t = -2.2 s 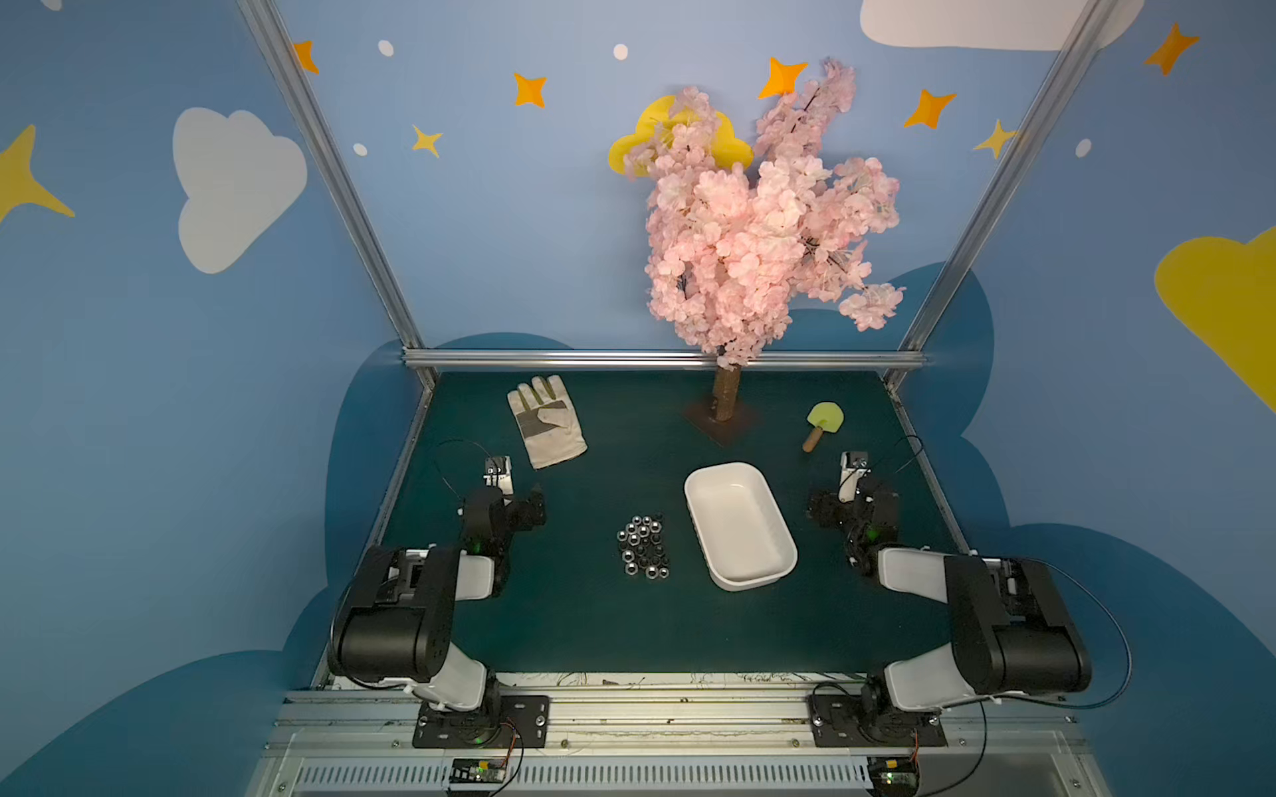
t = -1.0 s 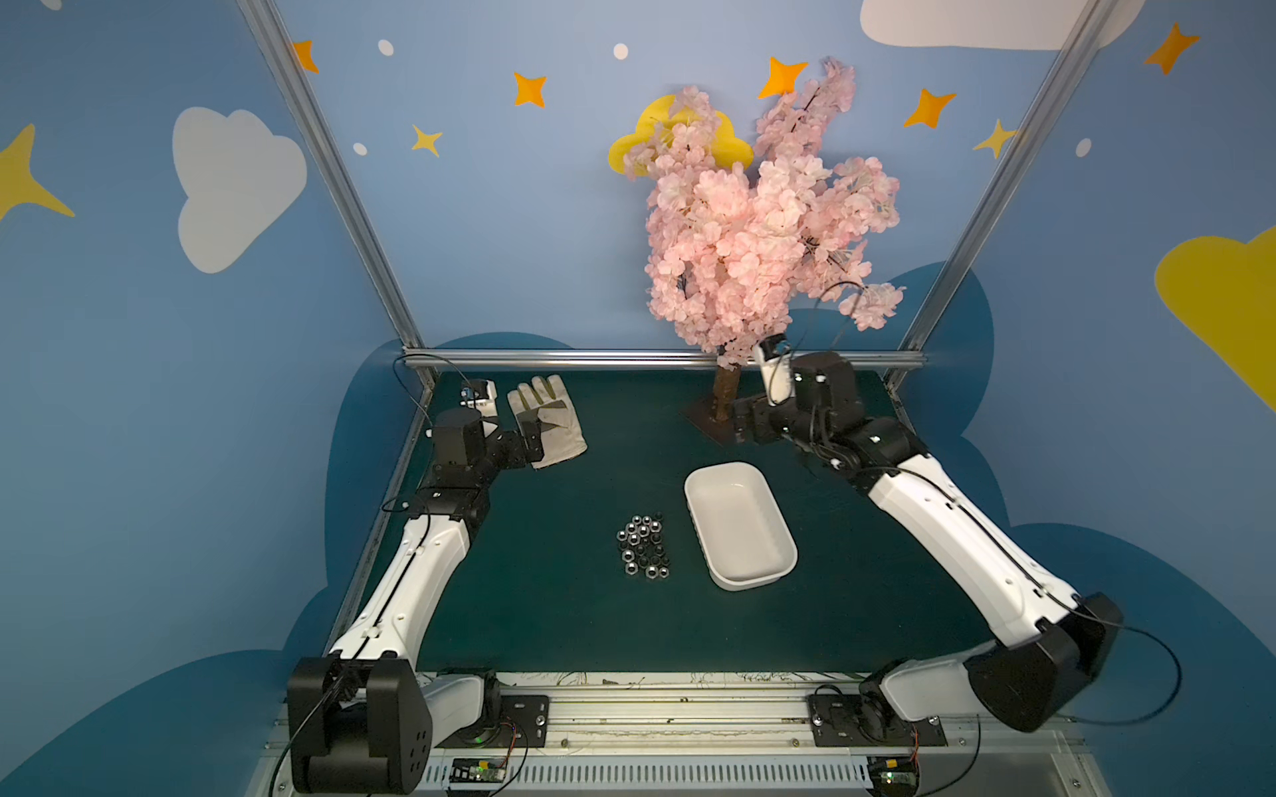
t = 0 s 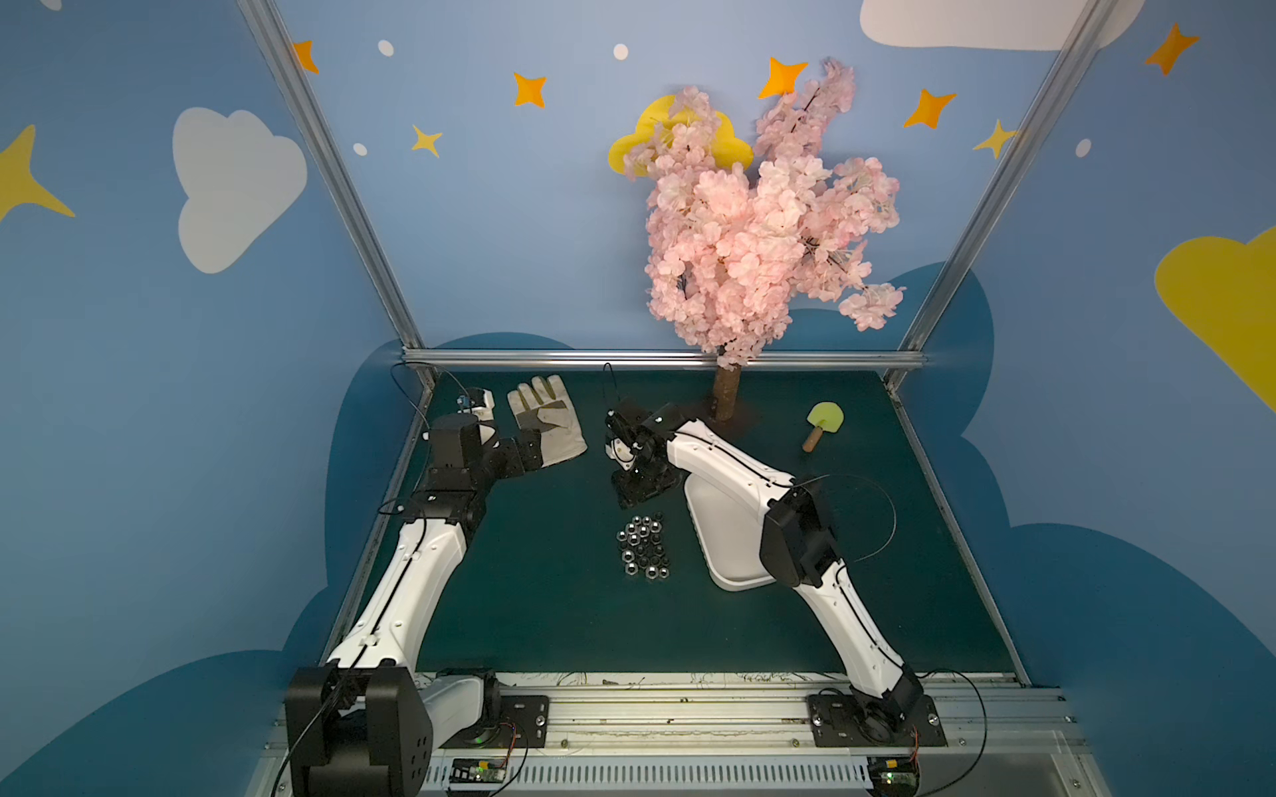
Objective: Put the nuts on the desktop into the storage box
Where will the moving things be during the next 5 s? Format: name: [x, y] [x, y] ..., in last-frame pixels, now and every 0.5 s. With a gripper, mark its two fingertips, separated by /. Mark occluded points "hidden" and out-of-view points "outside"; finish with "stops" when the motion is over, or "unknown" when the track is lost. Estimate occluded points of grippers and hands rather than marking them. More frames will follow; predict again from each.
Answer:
small silver nut: [636, 520] [636, 520] hidden hidden hidden hidden hidden hidden [704, 504] stops
right gripper: [624, 506]/[640, 502] [627, 518]/[643, 514] [629, 521]/[643, 517] [630, 523]/[640, 520] [639, 510]/[647, 508] [673, 497]/[681, 495] [711, 508]/[719, 506] [697, 497]/[708, 494] [686, 486]/[700, 482] [644, 508]/[658, 504] [650, 513]/[662, 510]

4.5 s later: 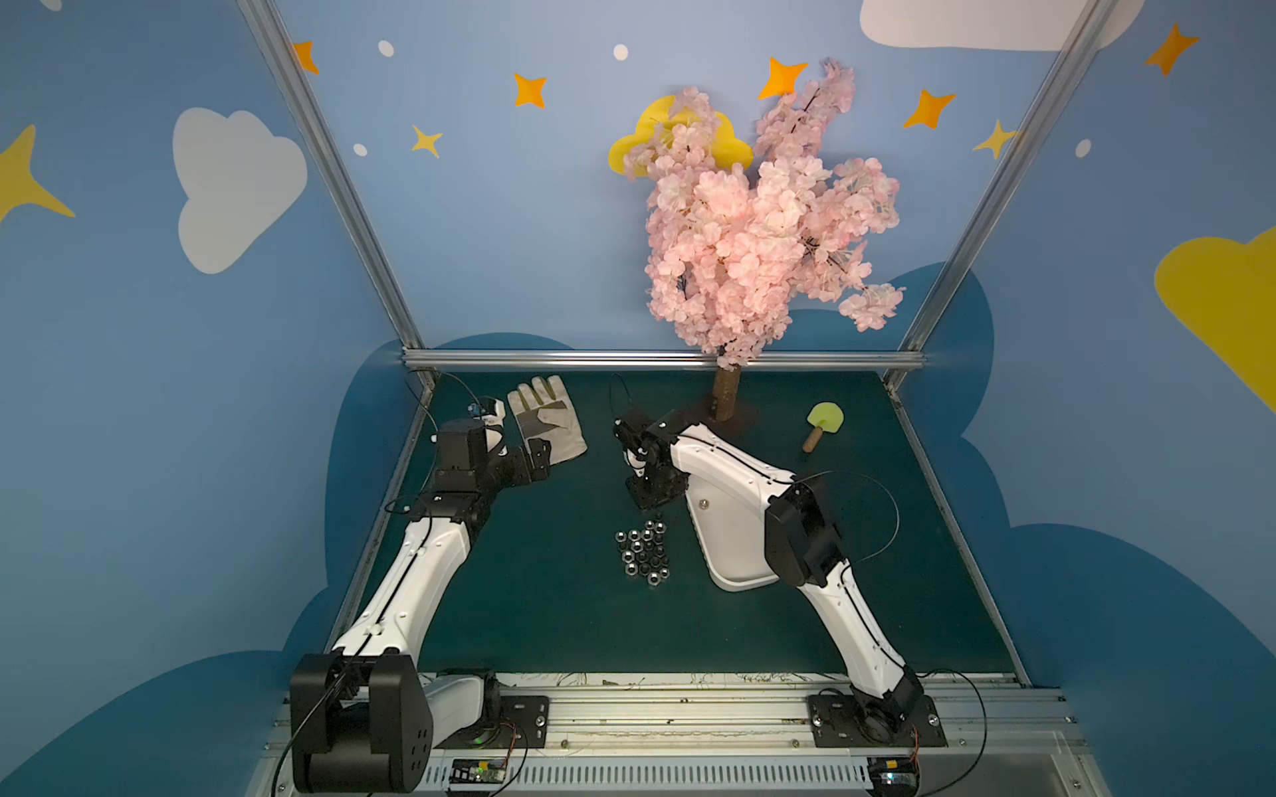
black nut: [658, 518] [658, 517] [662, 509] [697, 497] [733, 497] [715, 497] [703, 492] [702, 492] hidden hidden [702, 492]
right gripper: [644, 508]/[658, 504] [650, 513]/[662, 510] [657, 509]/[667, 507] [691, 497]/[701, 495] [727, 497]/[737, 495] [709, 498]/[721, 495] [678, 491]/[693, 487] [639, 497]/[653, 493] [612, 536]/[626, 532] [621, 525]/[630, 521] [637, 491]/[645, 489]

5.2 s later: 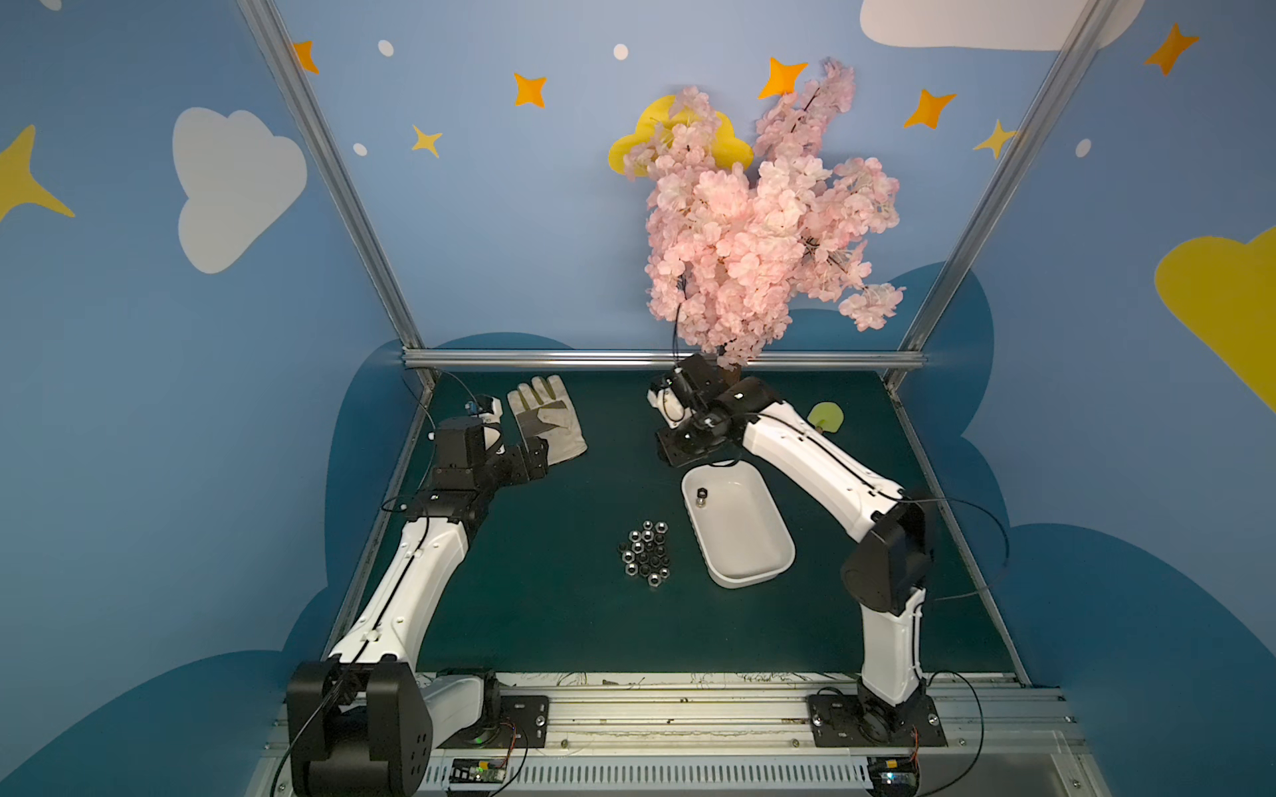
right gripper: [672, 466]/[680, 464] [725, 497]/[733, 495] [719, 498]/[728, 495] [700, 489]/[714, 486] [663, 496]/[677, 492] [640, 506]/[654, 503] [642, 514]/[655, 510] [645, 509]/[656, 506] [649, 503]/[658, 501] [672, 501]/[680, 499] [699, 499]/[707, 497]

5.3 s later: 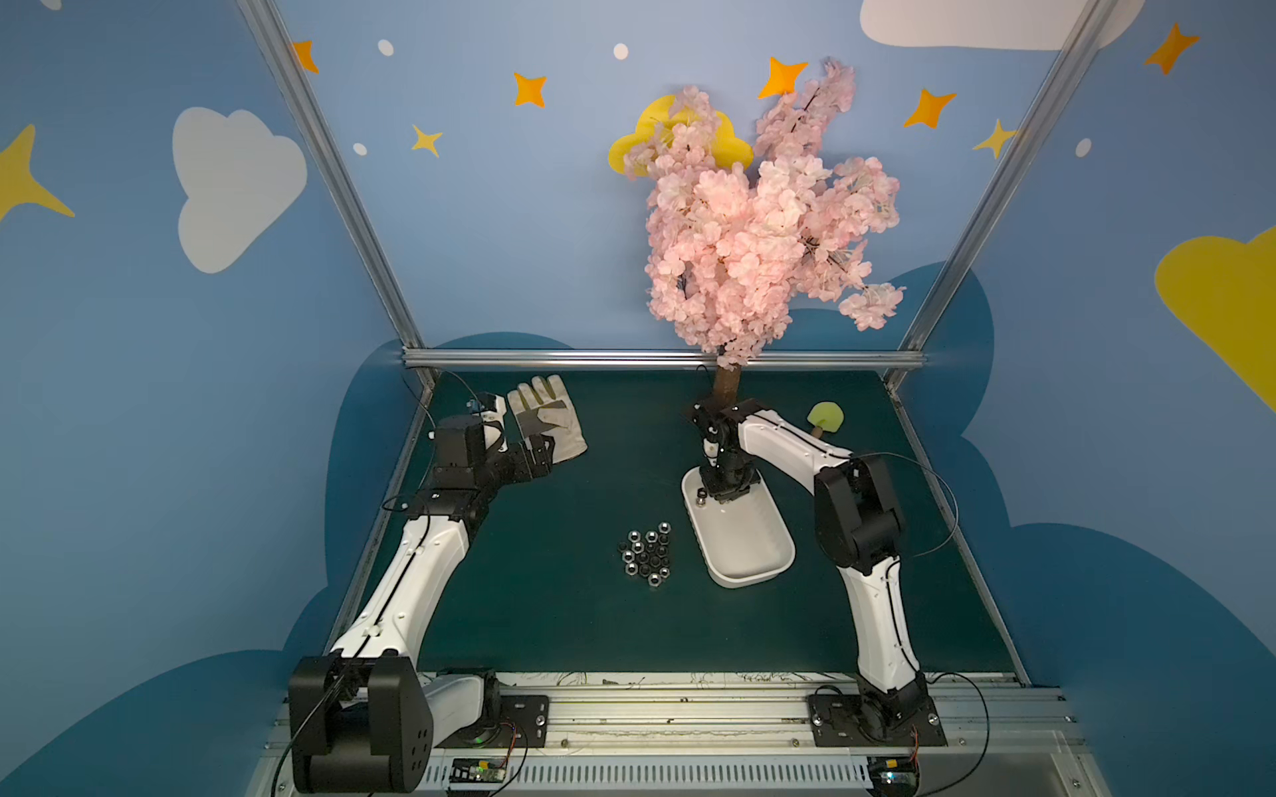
large silver nut: [664, 528] [664, 528] [664, 528] [664, 528] [664, 527] [667, 517] [710, 501] [727, 498] [718, 499] [716, 498] hidden
right gripper: [716, 498]/[724, 496] [706, 489]/[718, 486] [677, 492]/[691, 488] [648, 510]/[663, 506] [657, 523]/[670, 520] [661, 515]/[673, 513] [704, 499]/[716, 497] [721, 496]/[733, 494] [710, 494]/[723, 491] [697, 492]/[713, 488] [660, 511]/[676, 507]

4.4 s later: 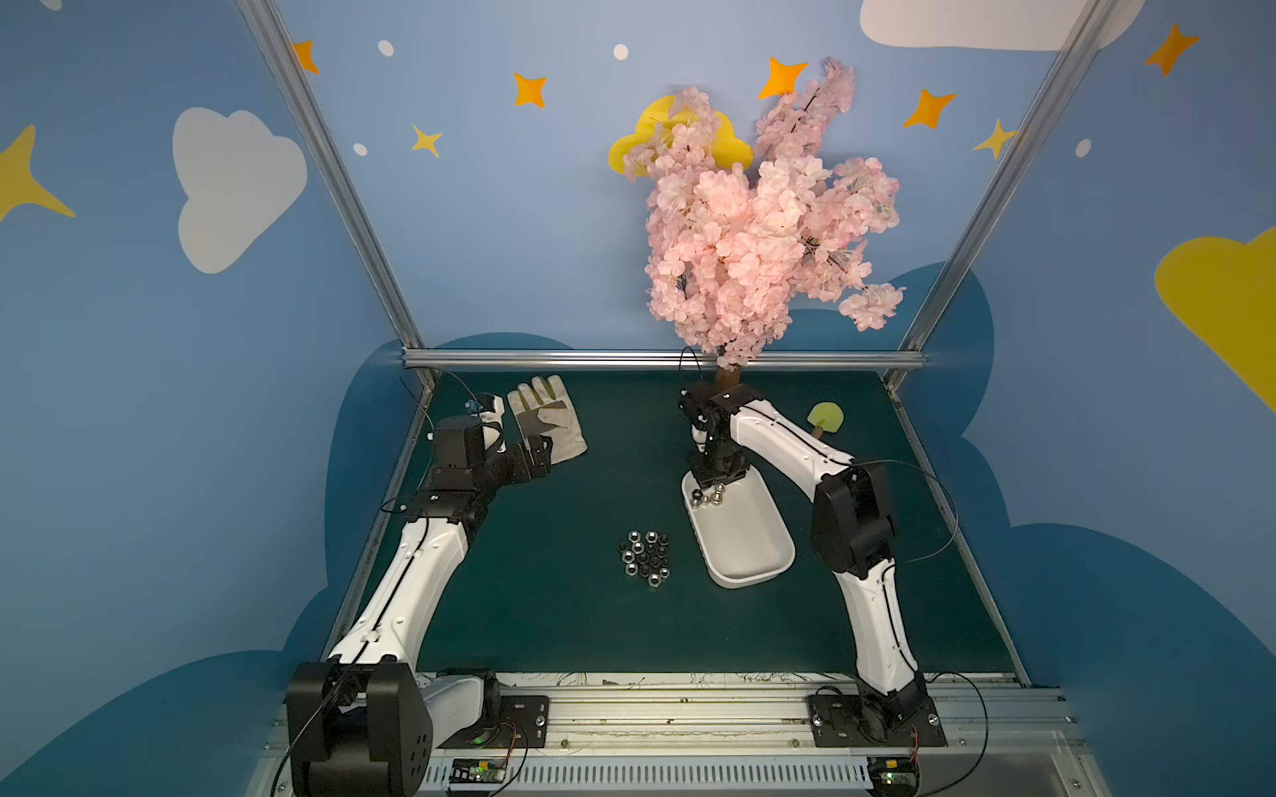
large silver nut: [634, 536] [634, 536] [634, 536] [634, 536] hidden [628, 532] hidden hidden hidden hidden [710, 504]
right gripper: [704, 488]/[720, 484] [668, 507]/[684, 503] [631, 526]/[647, 522] [625, 539]/[640, 535] [628, 529]/[642, 525] [633, 511]/[648, 507] [620, 532]/[636, 528] [622, 534]/[634, 530] [672, 523]/[684, 520] [724, 509]/[736, 507] [707, 505]/[721, 503]

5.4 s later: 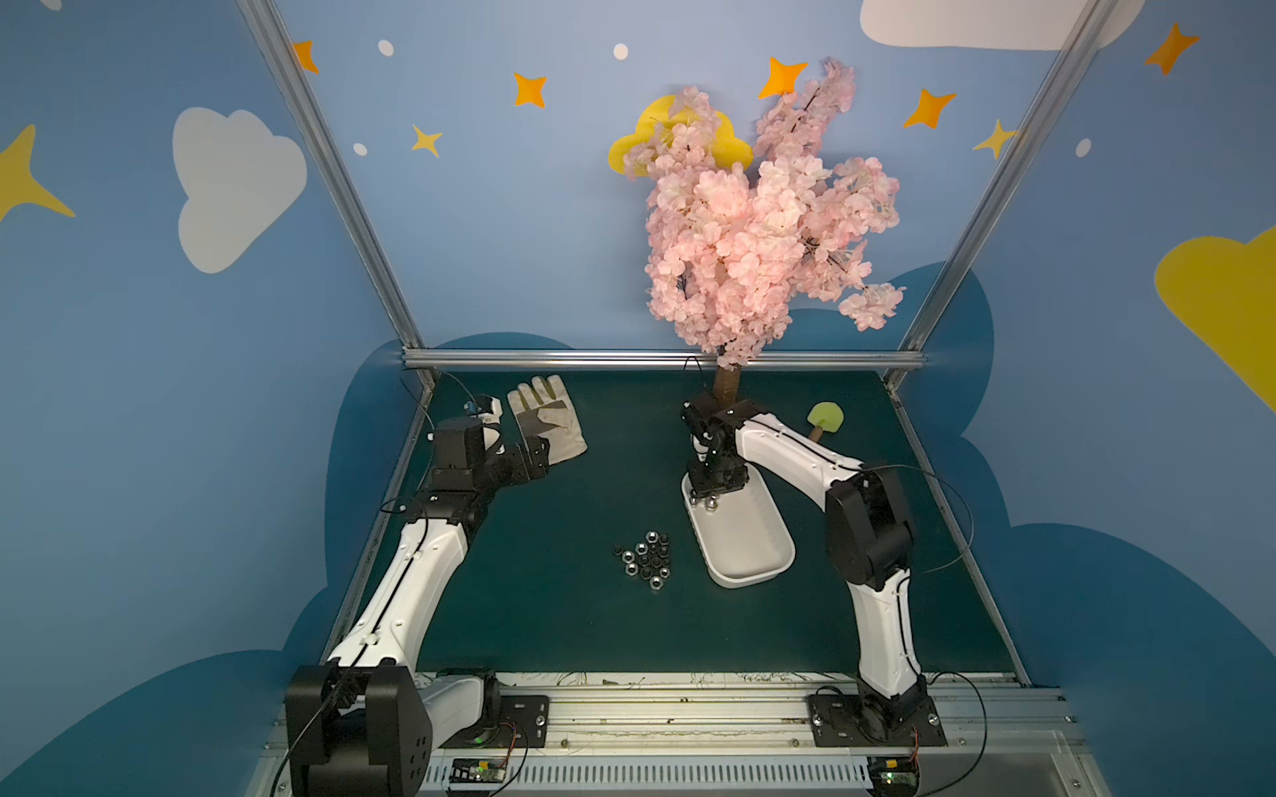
black nut: [616, 552] [616, 552] [616, 552] [616, 552] hidden hidden [726, 520] stops
left gripper: [546, 470]/[546, 452] [546, 470]/[546, 452] [544, 470]/[544, 452] [541, 468]/[541, 450] [548, 466]/[548, 450] [578, 456]/[578, 446] [616, 468]/[616, 462] [614, 470]/[614, 464] [609, 463]/[609, 457] stops
right gripper: [700, 496]/[716, 492] [638, 518]/[652, 514] [606, 554]/[622, 550] [612, 548]/[622, 546] [640, 528]/[650, 526] [728, 520]/[738, 518] [720, 522]/[732, 518] [704, 492]/[718, 488] [643, 523]/[657, 519] [642, 537]/[655, 533] [642, 542]/[654, 538]

